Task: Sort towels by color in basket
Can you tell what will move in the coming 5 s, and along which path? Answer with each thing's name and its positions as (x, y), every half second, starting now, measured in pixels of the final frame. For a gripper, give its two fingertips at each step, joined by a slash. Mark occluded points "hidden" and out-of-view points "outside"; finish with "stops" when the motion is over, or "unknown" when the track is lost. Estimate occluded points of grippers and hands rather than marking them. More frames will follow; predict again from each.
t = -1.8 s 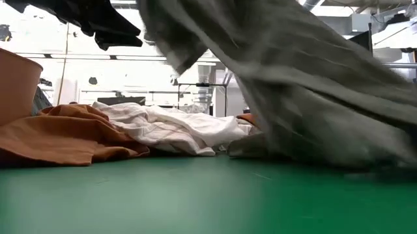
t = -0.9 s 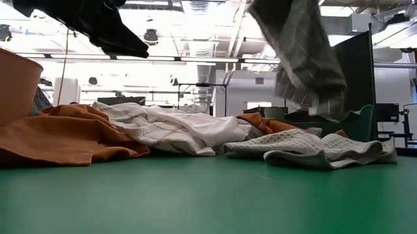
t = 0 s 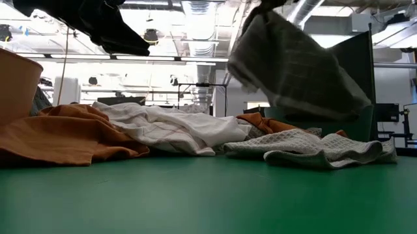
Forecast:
gray checked towel: (297, 72) (301, 83) (305, 94) (310, 99) (308, 106) (309, 108) (312, 110) (319, 117) (321, 116) (323, 116) (324, 115)
robot's left gripper: (151, 52)/(151, 47) (149, 55)/(148, 50) (142, 53)/(142, 47) (143, 51)/(144, 45) (143, 51)/(144, 46) (143, 52)/(144, 47) (142, 54)/(143, 50) (143, 51)/(144, 47) (141, 55)/(142, 51) stops
robot's right gripper: (258, 12)/(258, 12) (244, 23)/(244, 23) (306, 59)/(306, 59) (326, 86)/(327, 86) (316, 108)/(316, 108) (319, 101)/(322, 100) (304, 96)/(309, 95) (321, 136)/(326, 135) (302, 104)/(310, 103) (316, 136)/(321, 134) (305, 120)/(310, 118)

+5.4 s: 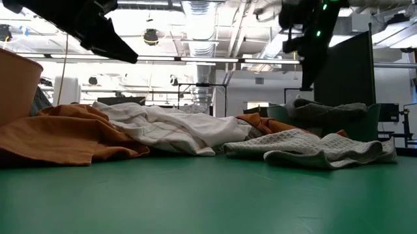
robot's left gripper: (138, 60)/(139, 57) (138, 60)/(139, 57) (137, 61)/(138, 58) (136, 63)/(136, 61) (136, 63)/(137, 61) (136, 63)/(137, 61) (136, 63)/(136, 60) (136, 64)/(136, 61) stops
robot's right gripper: (302, 90)/(304, 89) (309, 99)/(299, 88) (306, 114)/(299, 101) (310, 107)/(310, 107) (312, 111)/(314, 112) (303, 137)/(307, 138) (298, 89)/(307, 91) (290, 95)/(298, 93) (284, 117)/(289, 115) (292, 97)/(292, 97) (314, 134)/(316, 133)

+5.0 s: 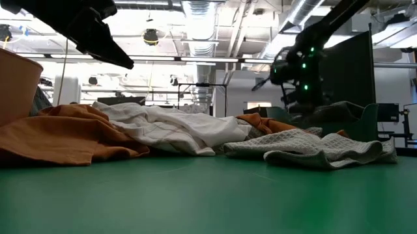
robot's right gripper: (314, 134)/(316, 133) (312, 113)/(316, 111) (316, 78)/(324, 71) (324, 92)/(321, 85) (321, 104)/(320, 103) (306, 118)/(306, 118) (313, 114)/(314, 112) (325, 105)/(322, 101) (329, 114)/(328, 112) (322, 137)/(325, 133) (299, 82)/(306, 80)

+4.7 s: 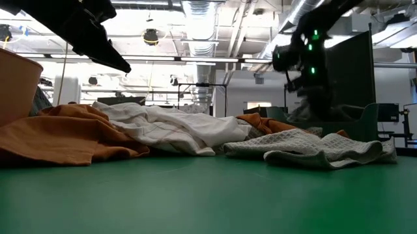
orange towel: (68, 137) (68, 137) (68, 137) (68, 137) (68, 137) (75, 103) (81, 69) (78, 42) (40, 38) (3, 42) hidden
white checked towel: (151, 130) (151, 130) (151, 130) (151, 130) (151, 130) (148, 130) (145, 130) (142, 131) stops
robot's left gripper: (132, 70)/(131, 67) (132, 70)/(131, 67) (139, 60)/(140, 53) (137, 72)/(138, 66) (108, 111)/(102, 109) (77, 141)/(66, 145) (98, 83)/(98, 83) outside outside outside outside
robot's right gripper: (320, 120)/(325, 116) (291, 69)/(299, 68) (260, 47)/(266, 55) (248, 29)/(255, 36) (251, 31)/(258, 38) (252, 31)/(258, 37) (252, 34)/(258, 39) (254, 40)/(260, 45) (258, 51)/(264, 55) (259, 54)/(265, 58) (258, 56)/(265, 60)

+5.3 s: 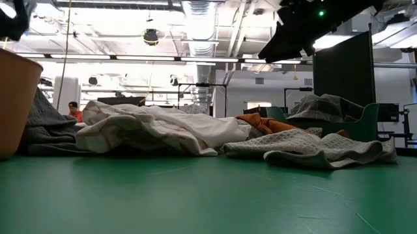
dark gray towel: (46, 127) (46, 127) (46, 127) (46, 127) (46, 126) (47, 124) (60, 83) (78, 70) (99, 67) (130, 78) (145, 92)
white checked towel: (139, 130) (139, 130) (139, 130) (139, 130) (139, 130) (139, 130) (143, 122) (145, 126) (146, 132) stops
robot's left gripper: outside outside (72, 31)/(57, 17) (71, 85)/(62, 83) (35, 114)/(22, 114) (63, 110)/(63, 110) outside outside outside outside outside
robot's right gripper: (258, 57)/(265, 61) (258, 57)/(265, 61) (256, 53)/(264, 58) (257, 54)/(264, 58) (256, 50)/(263, 55) (256, 50)/(263, 55) (257, 51)/(263, 56) (238, 41)/(245, 45) (212, 31)/(218, 38) outside (198, 2)/(198, 2)

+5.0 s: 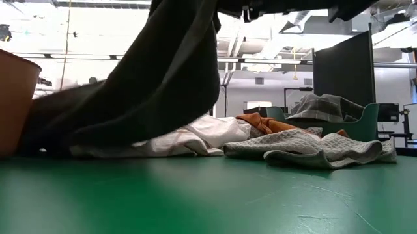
dark gray towel: (145, 92) (155, 106) (153, 124) (126, 102) (100, 80) (73, 57) (43, 78) (45, 89) stops
white checked towel: (145, 133) (145, 133) (145, 133) (149, 131) (152, 130) (156, 129) (142, 129) stops
robot's left gripper: outside (164, 49)/(156, 37) (158, 129)/(150, 128) (172, 151)/(168, 153) (176, 53)/(176, 53) outside outside outside outside outside outside
robot's right gripper: (198, 2)/(198, 2) (219, 26)/(220, 27) (232, 61)/(235, 61) (245, 44)/(247, 48) (248, 51)/(252, 54) (246, 48)/(250, 52) (247, 51)/(251, 55) (251, 58)/(255, 61) (248, 57)/(253, 60) (244, 51)/(249, 54) (243, 52)/(249, 55)

